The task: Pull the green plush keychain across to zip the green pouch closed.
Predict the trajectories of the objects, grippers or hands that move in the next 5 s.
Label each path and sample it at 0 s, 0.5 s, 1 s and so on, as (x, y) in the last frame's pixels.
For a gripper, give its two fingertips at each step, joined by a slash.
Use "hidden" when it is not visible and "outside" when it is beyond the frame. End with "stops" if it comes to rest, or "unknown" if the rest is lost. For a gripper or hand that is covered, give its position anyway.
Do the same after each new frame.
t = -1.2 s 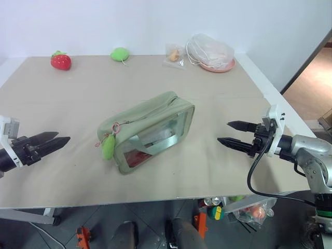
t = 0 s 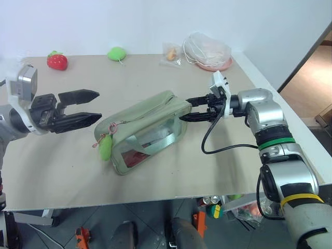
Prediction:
green pouch with clear window: (144, 132) (149, 129) (153, 127) (155, 128) stops
green plush keychain: (106, 146) (106, 132) (105, 122) (105, 120) (106, 121) (107, 121) (109, 119) (121, 110) (140, 103) (142, 107) (142, 108)
left gripper: (100, 94)/(102, 115) (97, 99)/(101, 115) (90, 99)/(96, 113) (89, 106)/(95, 119) (95, 113)/(100, 130) (101, 120)/(105, 136) (104, 123)/(107, 130) (117, 114)/(119, 117) (134, 102)/(137, 115) (112, 112)/(117, 126) (108, 122)/(114, 136)
right gripper: (185, 100)/(179, 118) (193, 109)/(186, 116) (196, 117)/(190, 122) (197, 123)/(191, 127) stops

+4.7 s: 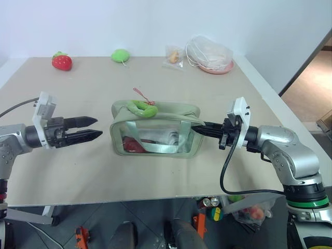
green pouch with clear window: (156, 129) (156, 129) (157, 130) (158, 130) (161, 130) (161, 130) (162, 130) (163, 130) stops
green plush keychain: (142, 108) (142, 109) (143, 109) (145, 112) (148, 112) (148, 112) (148, 111) (149, 109) (153, 105) (156, 100) (160, 99)
left gripper: (98, 120)/(103, 132) (112, 123)/(119, 135) (115, 124)/(120, 126) (116, 126)/(121, 129) (118, 125)/(123, 128) (118, 126)/(123, 129) (119, 126)/(124, 128) (120, 125)/(125, 128) stops
right gripper: (198, 123)/(191, 128) (197, 124)/(190, 128) (201, 119)/(194, 125) (218, 92)/(209, 107) (169, 100)/(165, 124) (152, 102)/(150, 127) (153, 105)/(149, 123) (155, 109)/(149, 118) (158, 104)/(153, 112) (162, 98)/(156, 105) (166, 97)/(160, 105)

